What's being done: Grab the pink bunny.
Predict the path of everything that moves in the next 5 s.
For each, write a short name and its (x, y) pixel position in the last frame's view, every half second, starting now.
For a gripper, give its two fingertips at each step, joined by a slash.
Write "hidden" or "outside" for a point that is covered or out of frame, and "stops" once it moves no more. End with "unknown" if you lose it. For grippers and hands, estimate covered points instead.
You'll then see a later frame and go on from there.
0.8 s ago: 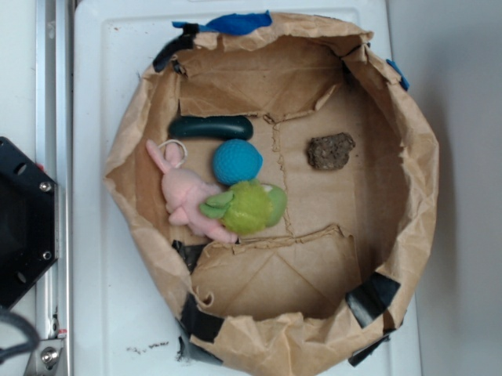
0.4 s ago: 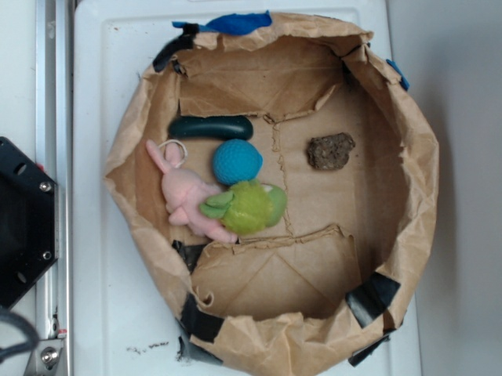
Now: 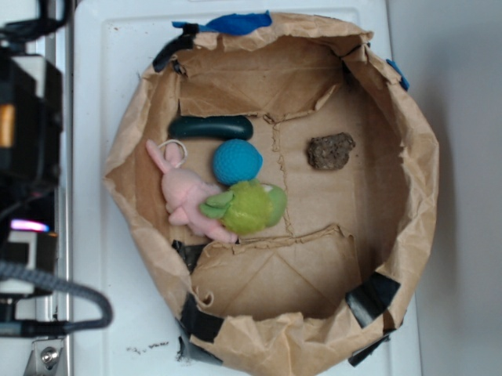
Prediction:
green plush toy: (245, 207) (245, 207) (245, 207) (245, 207) (245, 207) (245, 207) (245, 207) (245, 207) (245, 207) (245, 205) (255, 198)
black robot gripper: outside (56, 192)/(85, 129) (118, 184)/(143, 121) (180, 178)/(206, 117) (192, 176)/(218, 116) (195, 177)/(221, 117) (208, 186)/(234, 128) (205, 210)/(233, 155) (176, 229)/(201, 177) (186, 224)/(207, 185) (197, 214)/(210, 187)

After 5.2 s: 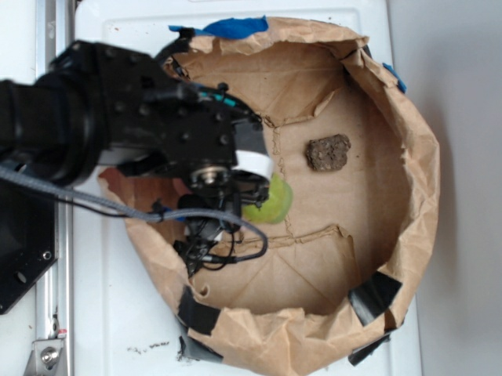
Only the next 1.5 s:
pink plush bunny: (201, 193) (236, 188) (247, 195) (258, 202)
green plush toy: (260, 195) (325, 175) hidden hidden
black robot gripper: (201, 210)/(212, 188) (240, 203)/(252, 180) (254, 211)/(267, 184) (268, 219)/(282, 189)

